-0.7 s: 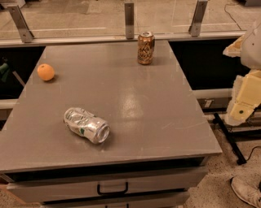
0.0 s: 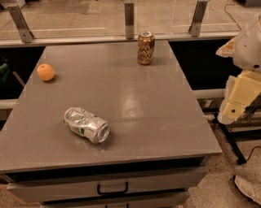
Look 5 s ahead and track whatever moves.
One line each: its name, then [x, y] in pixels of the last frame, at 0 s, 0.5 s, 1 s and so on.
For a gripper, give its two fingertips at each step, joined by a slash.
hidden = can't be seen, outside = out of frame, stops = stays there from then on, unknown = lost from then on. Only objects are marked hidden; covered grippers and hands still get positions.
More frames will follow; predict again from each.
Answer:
robot gripper: [223, 121]/[217, 53] [186, 113]/[179, 50] [150, 106]/[142, 46] [135, 103]/[128, 43] [120, 100]/[115, 39] [95, 94]/[94, 39] [70, 88]/[74, 38] [47, 86]/[57, 40] [37, 88]/[51, 48] [34, 87]/[46, 59] [42, 80]/[49, 63]

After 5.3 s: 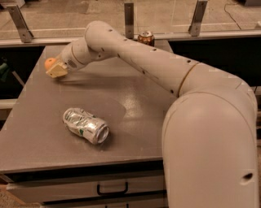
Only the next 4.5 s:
orange: [53, 66] [63, 59] [74, 60] [77, 76] [84, 88] [92, 96] [98, 100] [96, 105] [95, 106] [97, 108]
robot gripper: [49, 74]/[53, 61] [58, 68]/[64, 53] [70, 69]/[75, 52] [74, 86]/[76, 67] [82, 99]/[83, 79] [91, 107]/[90, 87] [99, 112]/[94, 92] [108, 121]/[90, 91] [119, 125]/[93, 83] [139, 115]/[120, 70]

